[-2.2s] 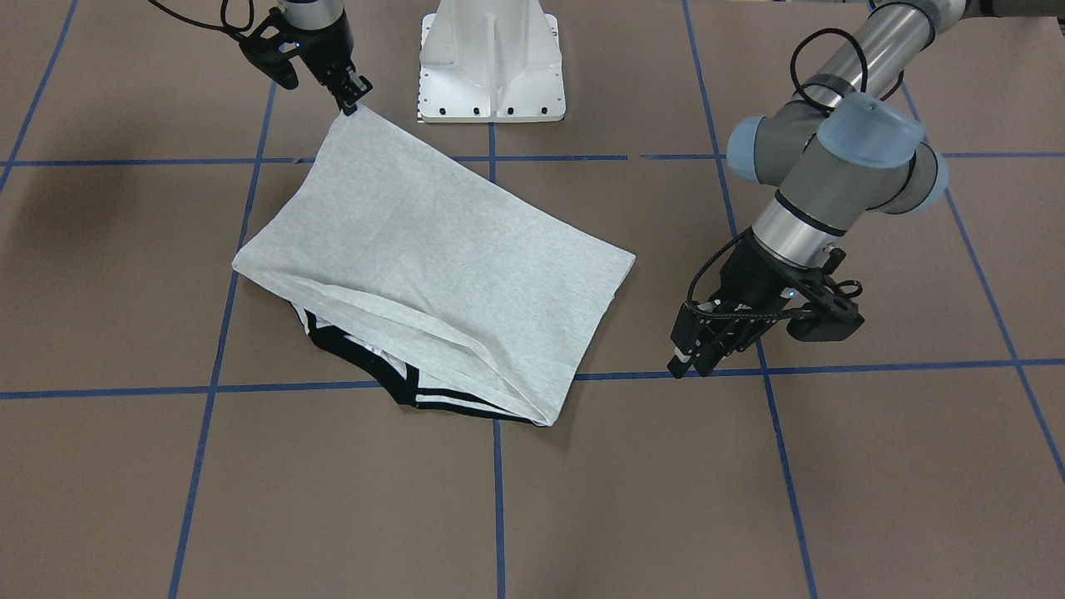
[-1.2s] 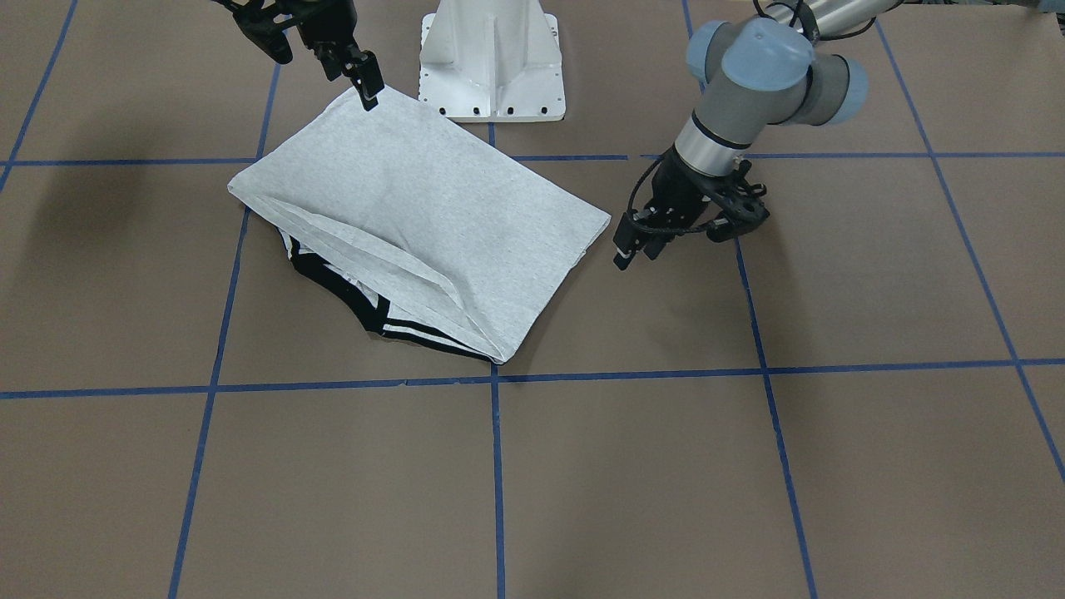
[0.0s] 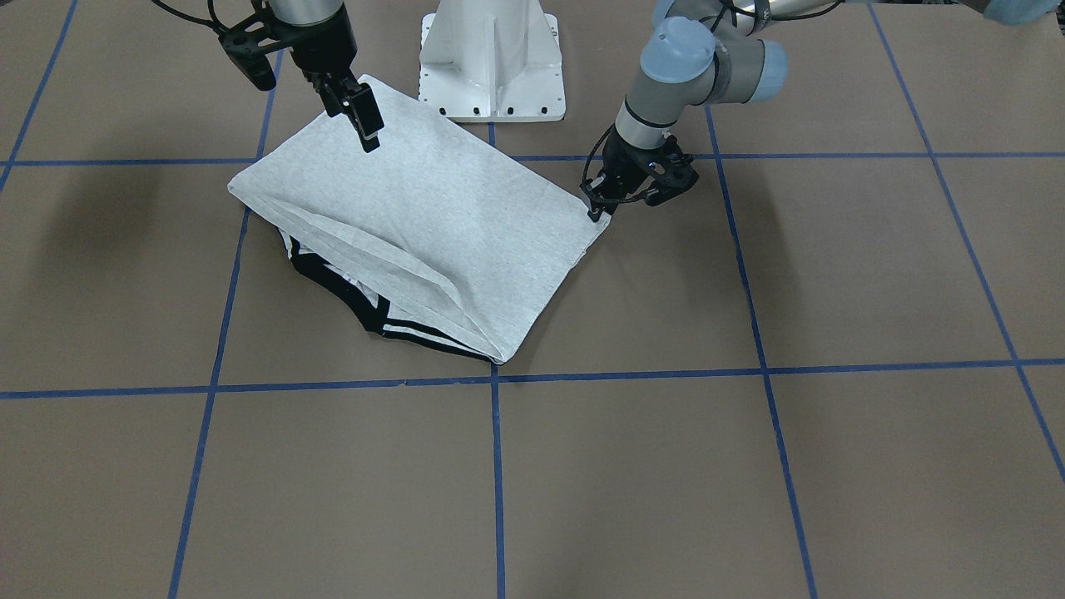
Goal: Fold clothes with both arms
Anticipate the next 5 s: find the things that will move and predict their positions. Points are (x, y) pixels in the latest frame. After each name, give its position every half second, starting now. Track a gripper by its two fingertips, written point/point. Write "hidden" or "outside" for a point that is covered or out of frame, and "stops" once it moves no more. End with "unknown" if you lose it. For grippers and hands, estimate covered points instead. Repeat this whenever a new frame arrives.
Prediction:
grey shirt with black trim: (421, 225) (454, 261) (487, 297) (514, 333) (526, 353) stops
robot's left gripper: (606, 214)/(590, 221) (623, 245)/(622, 246) (652, 332)/(651, 333) (666, 457)/(665, 458) (661, 470)/(646, 474) (683, 382)/(650, 384) (700, 361)/(668, 362) stops
robot's right gripper: (372, 150)/(338, 117) (371, 148)/(338, 116) (372, 147)/(338, 115) (376, 148)/(343, 116) (396, 168)/(360, 138) (416, 221)/(359, 206) (462, 285)/(401, 285) (463, 315)/(406, 319) (457, 324)/(400, 329) (467, 330)/(408, 335) (466, 335)/(409, 341)

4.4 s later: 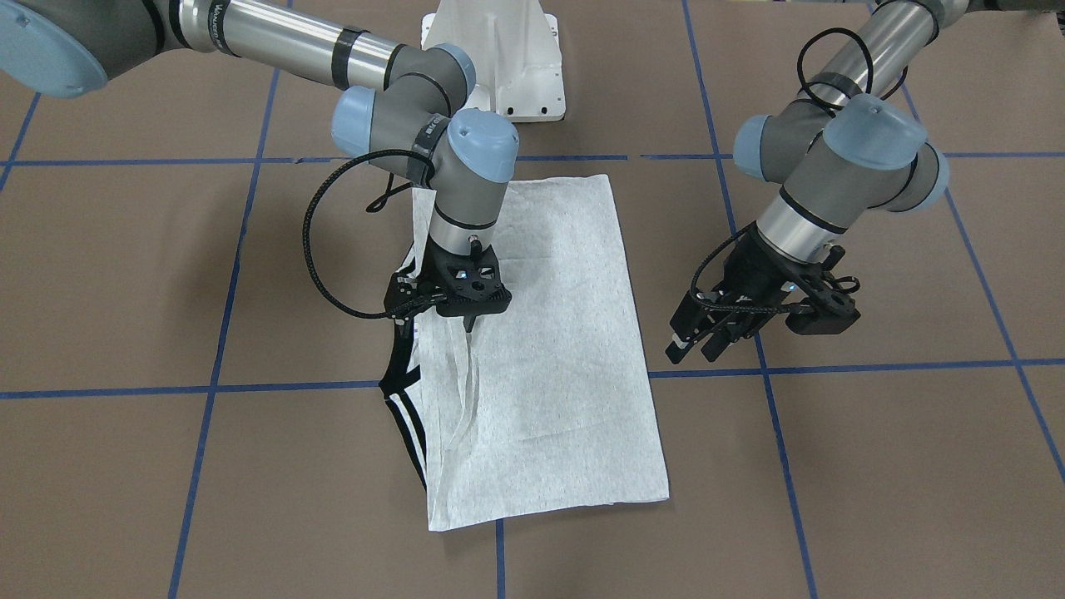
robot's right gripper: (464, 329)/(406, 334) (467, 335)/(410, 340) (436, 346)/(377, 354) (385, 344)/(321, 355) (417, 286)/(354, 278) (446, 223)/(403, 198) (456, 202)/(426, 171) (459, 194)/(430, 164) (456, 203)/(428, 172) (459, 207)/(434, 179) (448, 205)/(444, 200)

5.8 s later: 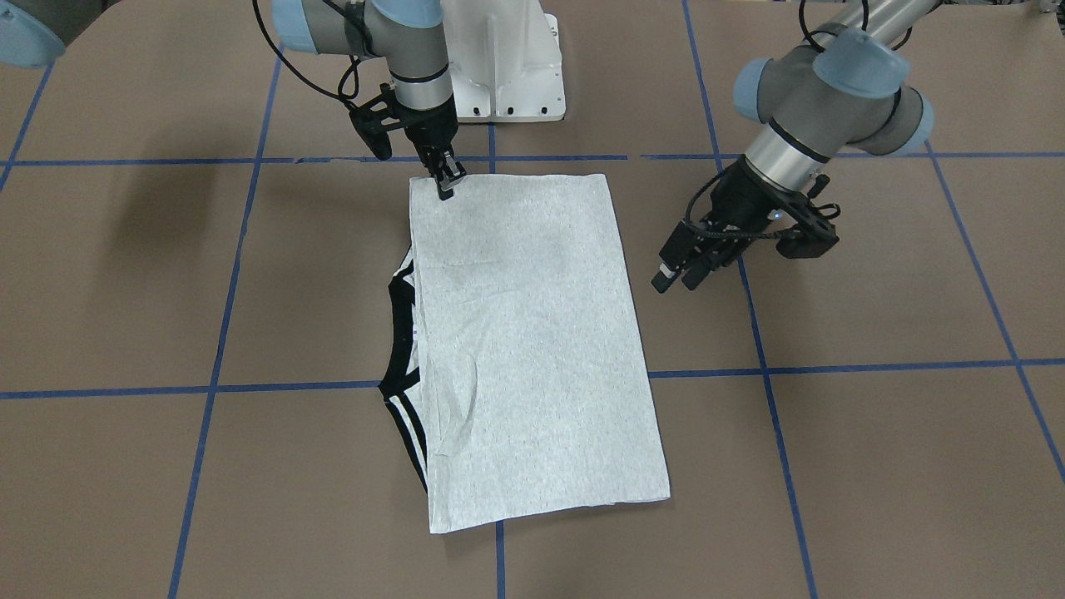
grey shirt with black trim: (524, 353) (523, 350) (522, 349) (522, 348) (522, 348) (522, 348) (518, 329) (512, 304) (507, 284) (506, 275) (506, 286)
robot's left gripper: (685, 290)/(657, 292) (634, 209)/(612, 214) (613, 189)/(593, 196) (604, 179)/(587, 186) (606, 177)/(588, 184) (604, 176)/(588, 183) (595, 179)/(594, 180) (579, 150)/(578, 150) (563, 90)/(562, 90) (559, 94)/(558, 94) (575, 185)/(574, 185)
robot's right gripper: (446, 198)/(444, 196) (445, 193)/(444, 192) (446, 192)/(444, 190) (446, 192)/(445, 190) (447, 192)/(445, 190) (447, 191)/(445, 190) (447, 192)/(445, 190) (440, 183)/(439, 181) (417, 121)/(416, 119) (414, 135)/(412, 133) (428, 215)/(427, 213)

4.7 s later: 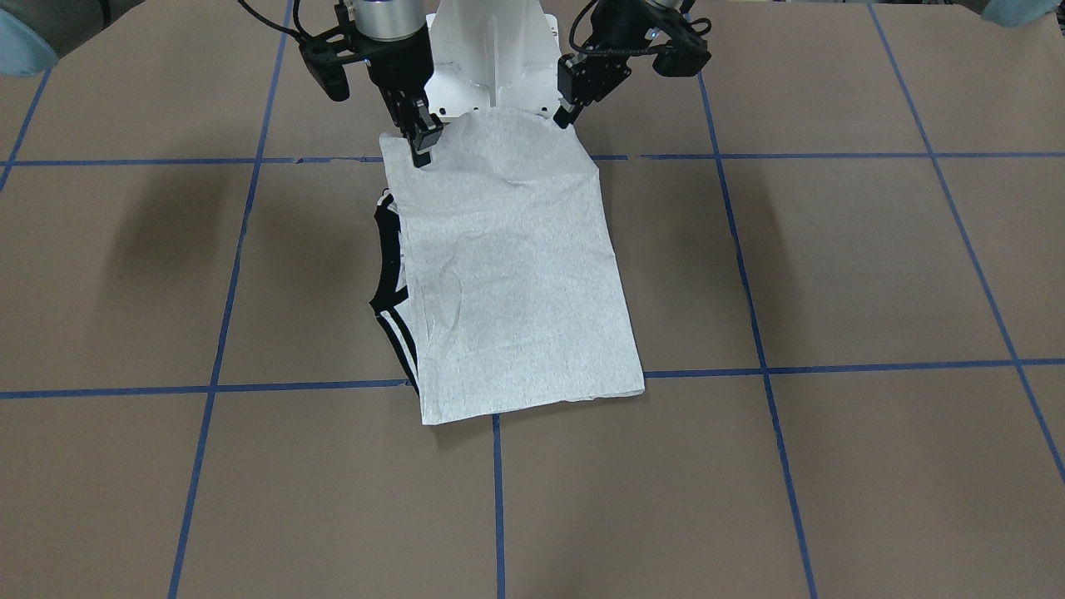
grey shirt with black trim: (506, 271) (506, 295) (506, 320) (506, 344) stops
robot's left gripper: (560, 127)/(559, 127) (589, 216)/(587, 216) (601, 283)/(599, 283) (641, 358)/(633, 360) (696, 383)/(664, 391) (750, 375)/(709, 373) (882, 324)/(814, 303) (1032, 269)/(957, 241) outside/(1016, 205) outside/(1011, 200) outside
robot's right gripper: (422, 164)/(420, 162) (430, 242)/(428, 240) (445, 320)/(443, 317) (453, 389)/(444, 379) (402, 464)/(353, 427) (255, 459)/(193, 434) (32, 410)/outside outside outside outside outside

